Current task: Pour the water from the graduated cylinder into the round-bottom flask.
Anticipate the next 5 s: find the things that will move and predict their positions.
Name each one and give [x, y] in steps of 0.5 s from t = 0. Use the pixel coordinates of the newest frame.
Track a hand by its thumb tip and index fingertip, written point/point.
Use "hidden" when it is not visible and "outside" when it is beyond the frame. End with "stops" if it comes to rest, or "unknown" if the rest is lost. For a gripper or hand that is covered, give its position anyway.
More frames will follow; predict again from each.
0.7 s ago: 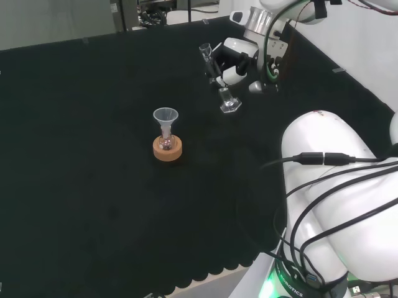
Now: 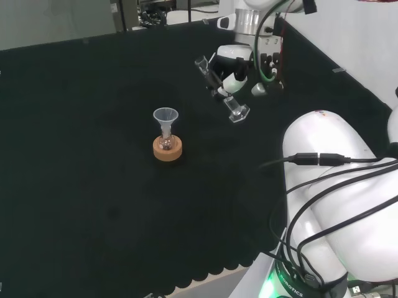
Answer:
clear graduated cylinder: [221, 88] [216, 97] [212, 107] [217, 107] [214, 108] [213, 109] [213, 111] [212, 113] [210, 114] stops
five-fingered robot hand: [215, 95]/[210, 78] [210, 105]/[203, 88] [205, 114]/[196, 98] [210, 116]/[198, 100] [208, 117]/[195, 101] [206, 118]/[193, 103] [206, 119]/[192, 105] [205, 121]/[191, 107] [203, 123]/[189, 109] stops

